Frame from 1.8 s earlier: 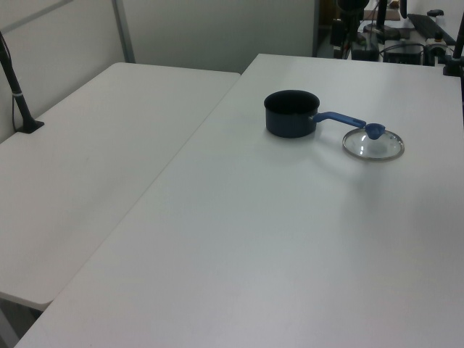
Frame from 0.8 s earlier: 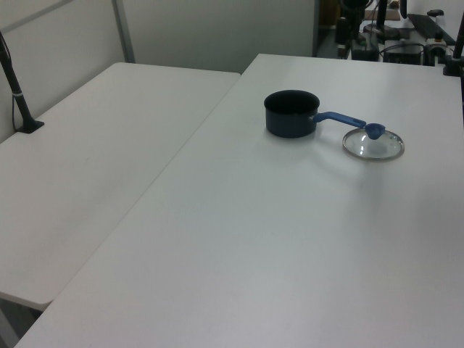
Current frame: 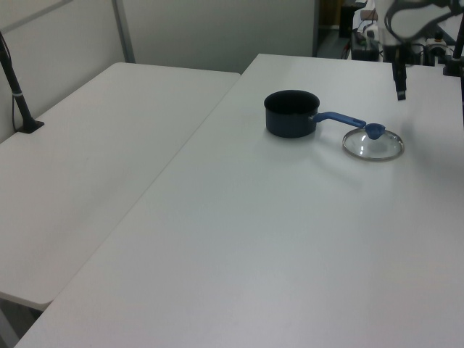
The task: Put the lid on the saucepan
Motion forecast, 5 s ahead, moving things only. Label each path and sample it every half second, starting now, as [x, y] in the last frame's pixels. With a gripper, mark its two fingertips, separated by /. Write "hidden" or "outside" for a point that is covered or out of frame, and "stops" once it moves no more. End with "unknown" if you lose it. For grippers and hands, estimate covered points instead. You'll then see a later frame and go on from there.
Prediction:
gripper: [401, 84]/[402, 99] [390, 110]/[389, 123] [378, 118]/[378, 130] [373, 122]/[373, 135] [370, 131]/[370, 142] [370, 134]/[370, 140] [381, 116]/[378, 129] [385, 120]/[380, 132] [389, 125]/[386, 138] [389, 130]/[386, 139] [389, 123]/[384, 136]

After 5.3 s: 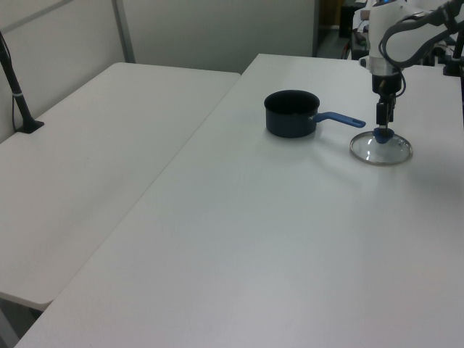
glass lid with blue knob: [381, 147] [381, 147] [381, 148] [381, 146] [390, 139] [398, 113] [369, 79] [322, 83] [296, 92] [292, 98] [291, 100]
gripper: [390, 122]/[384, 135] [388, 125]/[381, 137] [384, 134]/[377, 146] [382, 138]/[377, 147] [390, 136]/[387, 143] [399, 110]/[396, 116] [372, 69]/[367, 75] [319, 81]/[311, 87] [299, 87]/[290, 92] [296, 95]/[287, 100] [297, 95]/[282, 102]

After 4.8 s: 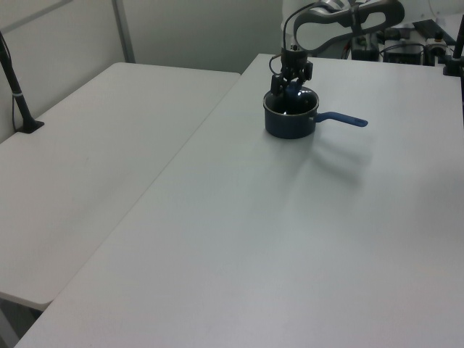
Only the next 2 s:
gripper: [295, 96]/[285, 101] [300, 90]/[279, 100] [327, 43]/[303, 52] [367, 13]/[342, 21] [358, 30]/[343, 41]

